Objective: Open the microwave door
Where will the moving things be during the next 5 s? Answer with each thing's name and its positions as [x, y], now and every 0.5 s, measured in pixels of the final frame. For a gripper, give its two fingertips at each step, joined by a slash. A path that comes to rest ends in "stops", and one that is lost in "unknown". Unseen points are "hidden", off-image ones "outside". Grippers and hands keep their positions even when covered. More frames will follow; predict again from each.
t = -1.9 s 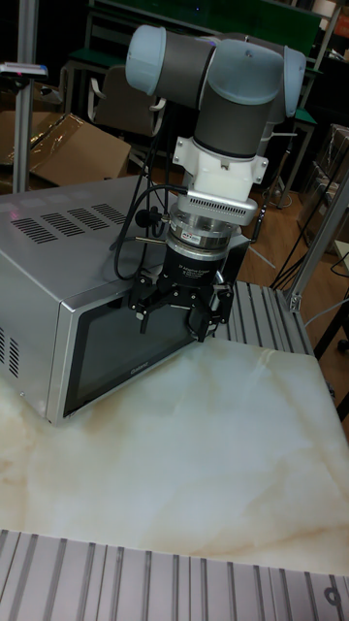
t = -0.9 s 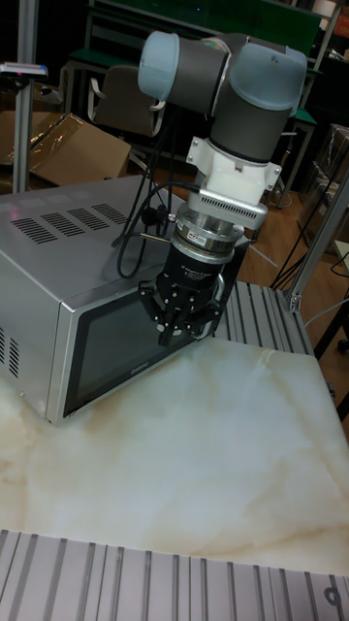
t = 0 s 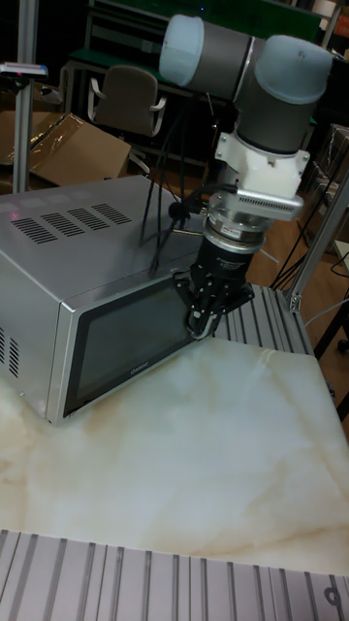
black two-finger gripper: [194, 331]/[199, 332] [220, 318]/[224, 319] [232, 312]/[236, 313] [232, 308]/[236, 310] [228, 303]/[232, 305] [223, 301]/[230, 303] [221, 301]/[228, 303] [222, 300]/[234, 304] [224, 298]/[239, 303] [221, 293]/[237, 297] [215, 289]/[230, 293]

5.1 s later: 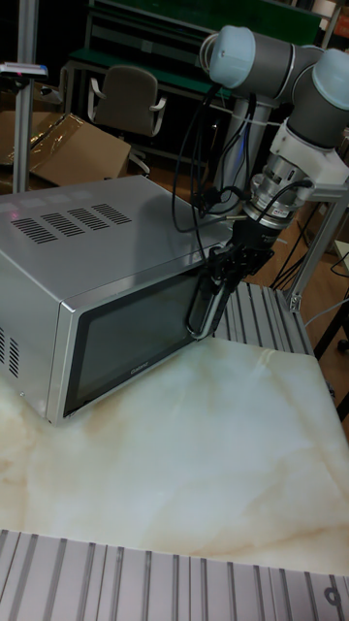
silver microwave door with dark glass: [139, 330] [139, 330] [139, 330] [139, 330] [139, 330] [139, 330] [139, 330] [139, 330] [139, 330] [143, 334] [148, 338]
black two-finger gripper: [214, 288]/[229, 292] [212, 286]/[227, 290] [212, 286]/[226, 290] [211, 285]/[226, 289] [213, 286]/[223, 289] [214, 287]/[222, 289] [214, 287]/[221, 290] [214, 288]/[221, 290] [214, 288]/[221, 290] [224, 294]/[233, 297] [233, 299]/[244, 302]

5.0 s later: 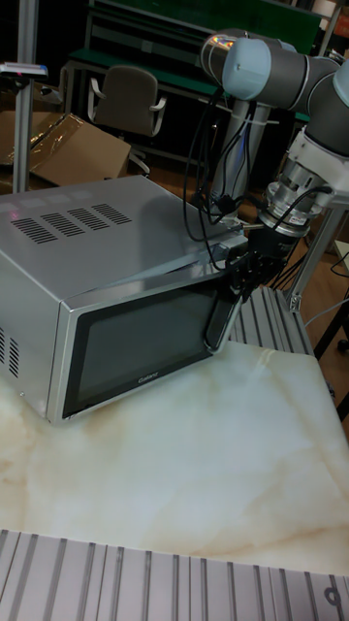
black two-finger gripper: [233, 299]/[244, 302] [234, 298]/[245, 302] [234, 298]/[246, 302] [234, 295]/[248, 299] [234, 289]/[252, 293] [230, 282]/[248, 286] [220, 269]/[235, 274] [210, 259]/[221, 263] [201, 252]/[205, 254] [201, 252]/[205, 255] [202, 255]/[206, 257]

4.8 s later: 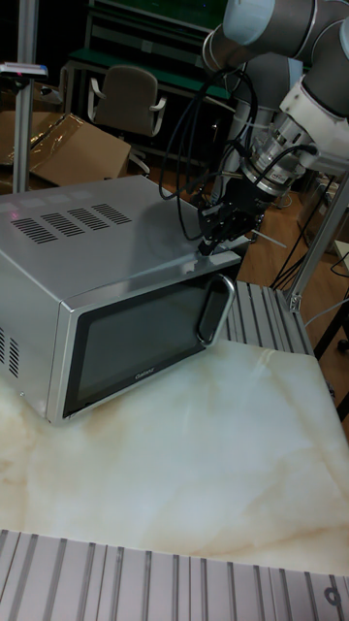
silver microwave door with dark glass: [144, 334] [146, 336] [149, 339] [154, 344] [160, 349] [165, 353] [169, 358] [173, 362] [173, 362] [174, 363] [177, 368]
black two-finger gripper: [201, 253]/[205, 255] [203, 257]/[207, 260] [205, 264]/[209, 266] [208, 274]/[212, 277] [211, 285]/[215, 288] [213, 292]/[217, 295] [214, 299]/[219, 301] [215, 303]/[220, 306] [225, 312]/[230, 314] [233, 320]/[238, 321] [223, 324]/[228, 326]

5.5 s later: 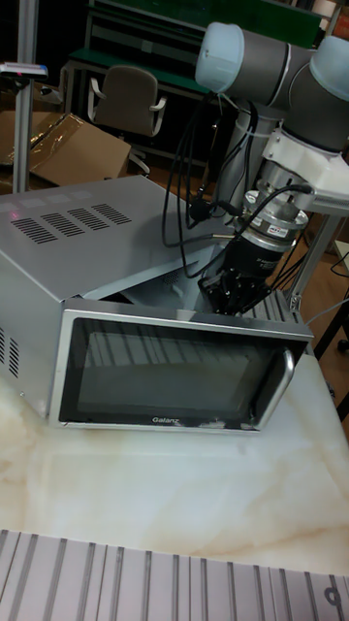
black two-finger gripper: [213, 327]/[218, 330] [223, 327]/[228, 329] [229, 327]/[234, 329] [228, 327]/[233, 328] [225, 332]/[229, 334] [221, 337]/[226, 339] [217, 338]/[222, 339] [213, 331]/[218, 333] [212, 325]/[217, 326] [211, 318]/[216, 320] [210, 312]/[216, 314]

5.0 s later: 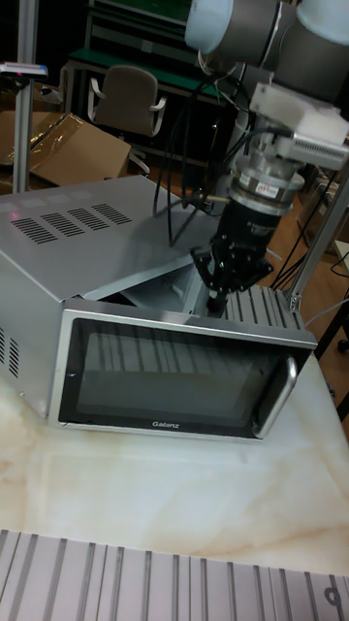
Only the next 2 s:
silver microwave door with dark glass: [181, 377] [180, 374] [179, 372] stops
black two-finger gripper: [210, 312]/[216, 314] [206, 301]/[212, 303] [202, 290]/[208, 292] [197, 281]/[203, 283] [186, 284]/[191, 285]

